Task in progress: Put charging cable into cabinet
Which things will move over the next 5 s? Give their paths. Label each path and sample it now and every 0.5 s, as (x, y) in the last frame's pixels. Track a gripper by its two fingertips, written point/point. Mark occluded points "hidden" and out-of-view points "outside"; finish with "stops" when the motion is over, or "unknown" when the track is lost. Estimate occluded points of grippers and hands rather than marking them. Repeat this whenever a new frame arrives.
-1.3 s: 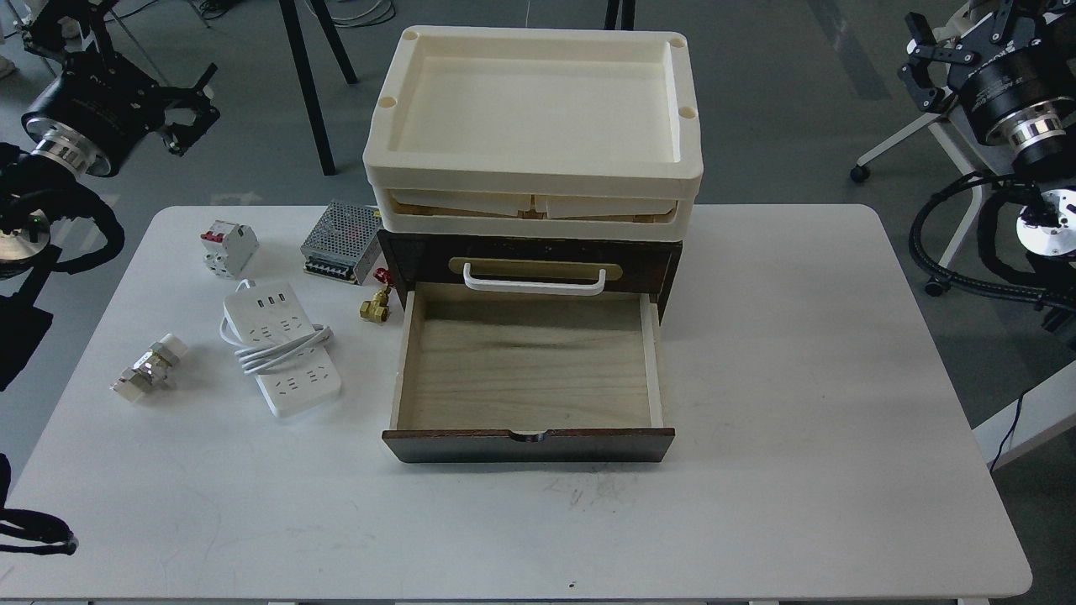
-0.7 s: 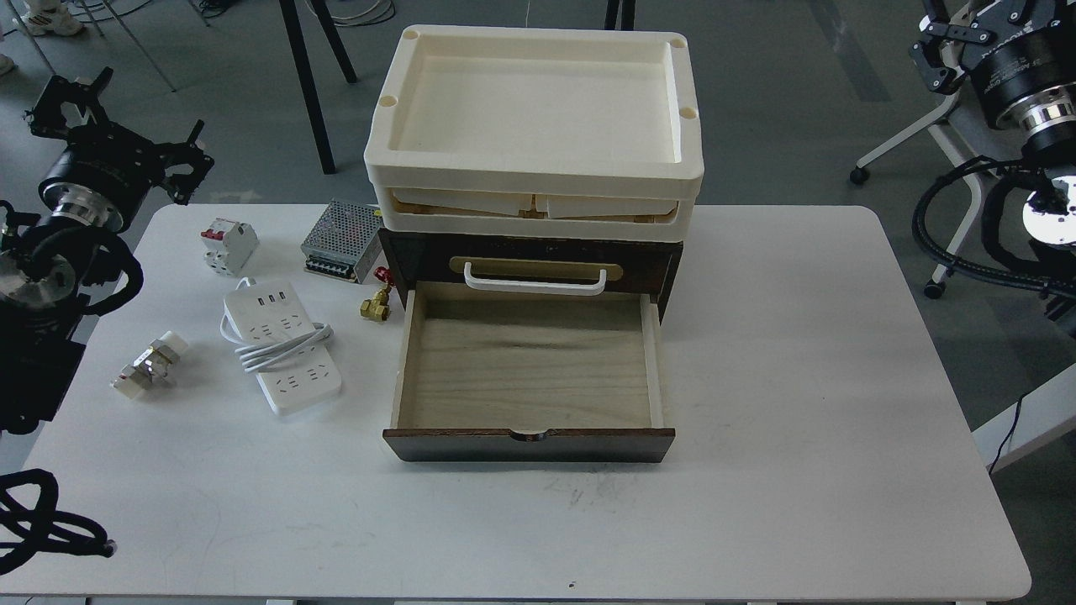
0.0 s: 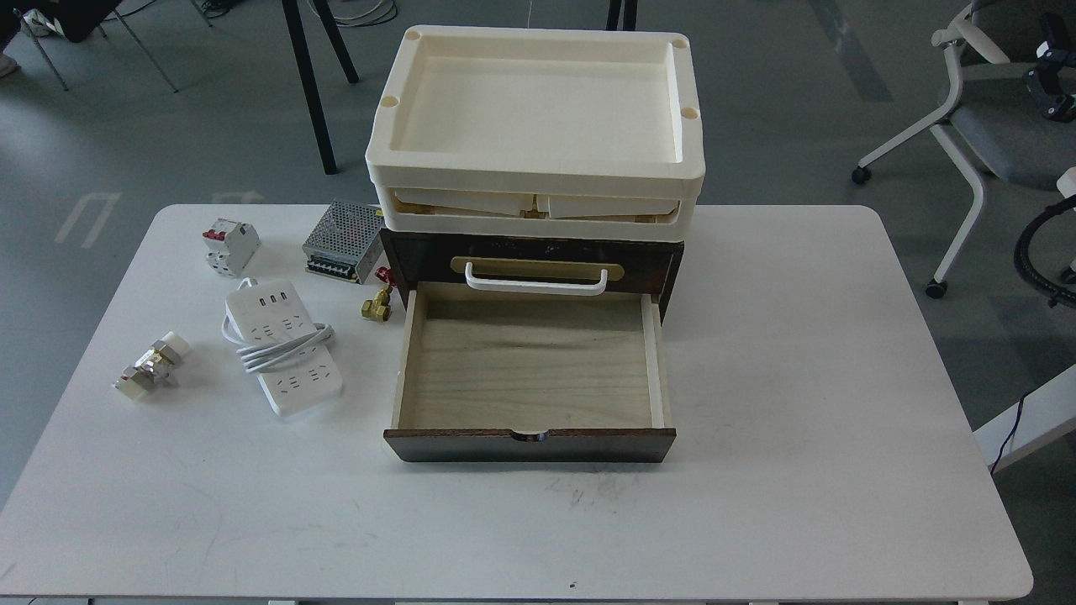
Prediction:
white power strip with wrapped cable: (281, 346) (281, 346) (281, 346) (281, 346) (282, 346) (289, 344) (285, 336) (365, 329) (482, 327) (501, 340) (512, 372)
left gripper: outside (301, 213)/(268, 180) (323, 355)/(275, 314) (324, 353)/(282, 318) (323, 354)/(291, 325) (322, 340)/(304, 322) (308, 318)/(298, 306) (370, 292)/(363, 281) (471, 280)/(468, 270) (494, 301)/(491, 291) (506, 329)/(503, 318)
right gripper: (1046, 37)/(1074, 29) (1043, 58)/(1074, 67) (1035, 71)/(1074, 85) (1032, 75)/(1074, 90) (1032, 77)/(1074, 93) (1035, 84)/(1074, 101) (1039, 91)/(1074, 108) (1042, 94)/(1074, 111) (1043, 98)/(1074, 115) stops

